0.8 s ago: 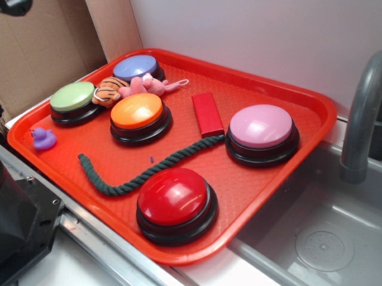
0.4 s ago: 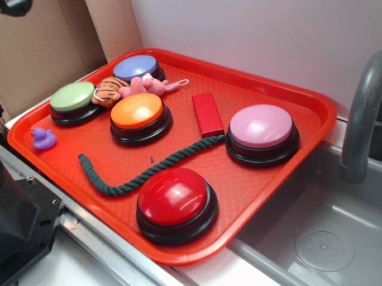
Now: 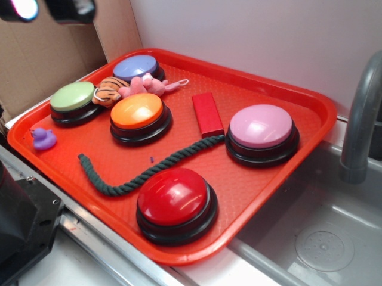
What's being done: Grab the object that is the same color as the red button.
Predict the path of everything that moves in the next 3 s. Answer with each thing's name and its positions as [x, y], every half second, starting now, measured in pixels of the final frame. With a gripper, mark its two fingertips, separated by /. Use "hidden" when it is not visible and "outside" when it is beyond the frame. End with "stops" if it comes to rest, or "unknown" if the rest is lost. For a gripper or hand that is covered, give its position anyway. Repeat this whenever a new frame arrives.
robot's right gripper: [36, 28]/[83, 28] [116, 65]/[173, 53] [178, 101]/[222, 82] [198, 122]/[236, 104] [196, 132]/[234, 114] [198, 134]/[229, 120] [194, 124]/[226, 116]

